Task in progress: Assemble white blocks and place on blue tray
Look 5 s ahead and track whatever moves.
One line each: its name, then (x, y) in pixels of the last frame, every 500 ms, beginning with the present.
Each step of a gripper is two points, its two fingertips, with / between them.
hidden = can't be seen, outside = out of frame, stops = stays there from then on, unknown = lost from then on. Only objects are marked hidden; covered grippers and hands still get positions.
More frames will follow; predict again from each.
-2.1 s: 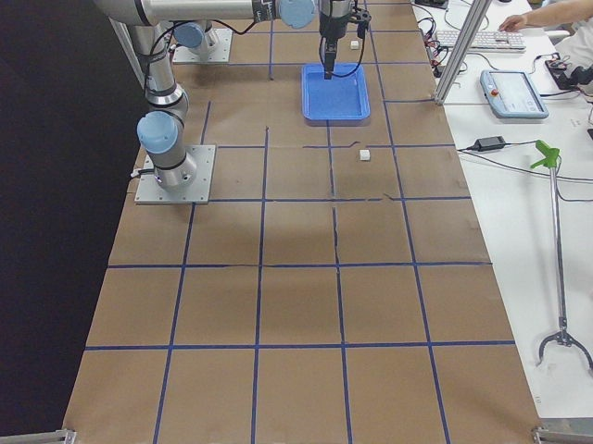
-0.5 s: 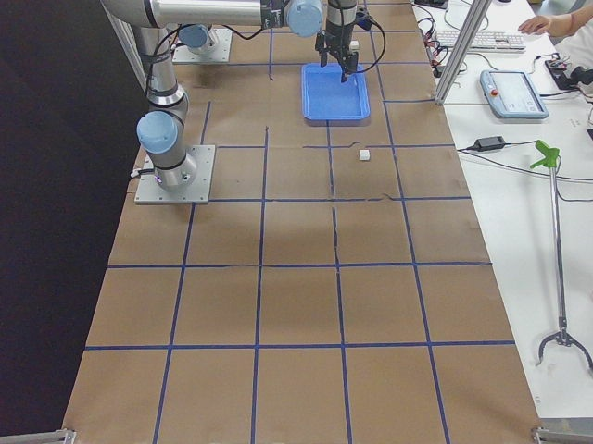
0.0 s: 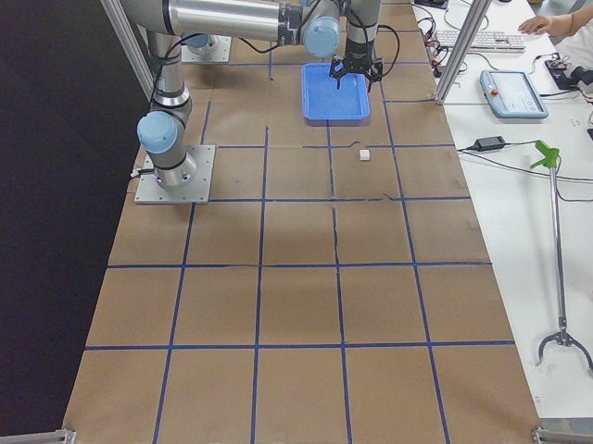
white block: hidden hidden hidden (355, 44) (355, 45) (352, 52) (340, 71) (335, 79) (331, 85) (327, 90) hidden
robot's left gripper: (344, 12)/(346, 23) (345, 31)/(346, 42) (348, 36)/(350, 47) (351, 41)/(352, 48) (353, 41)/(353, 46) (352, 50)/(350, 54) (340, 69)/(335, 73) (333, 82)/(325, 83) (331, 86)/(323, 86) (330, 89)/(320, 89) (338, 79)/(317, 79)
robot's right gripper: (339, 87)/(367, 90) (355, 102)/(383, 102) (363, 119)/(389, 117) (365, 137)/(390, 134) (355, 146)/(378, 144) (352, 151)/(375, 149) (350, 155)/(372, 154) (358, 155)/(367, 154) (363, 152)/(372, 151) (366, 139)/(375, 139) (349, 125)/(359, 125)

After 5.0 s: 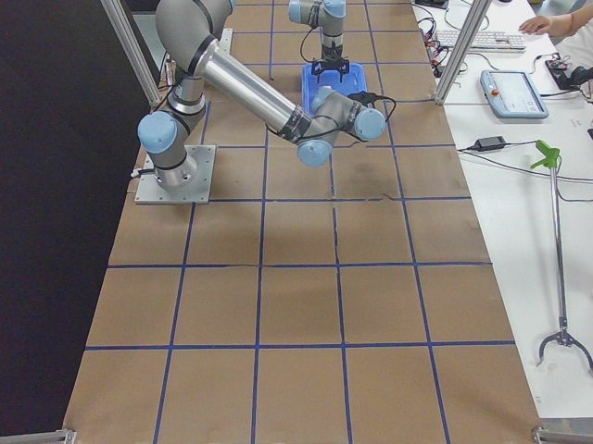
robot's left gripper: (338, 79)/(317, 80) (331, 47)/(309, 47) (318, 9)/(295, 9) outside outside outside outside stops
robot's right gripper: (350, 125)/(359, 125) (336, 111)/(346, 111) (333, 94)/(342, 94) (329, 94)/(337, 94) stops

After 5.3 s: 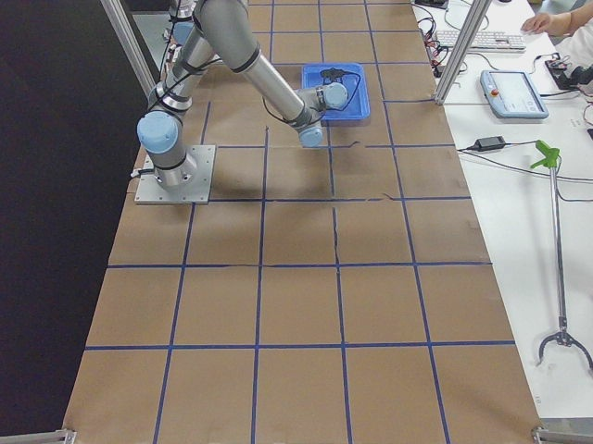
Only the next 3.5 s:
robot's right gripper: (325, 96)/(333, 96) (325, 96)/(333, 96) (322, 94)/(335, 94) (328, 88)/(348, 92) (335, 81)/(355, 90) (338, 83)/(354, 98) (331, 74)/(338, 92) (322, 56)/(326, 75)

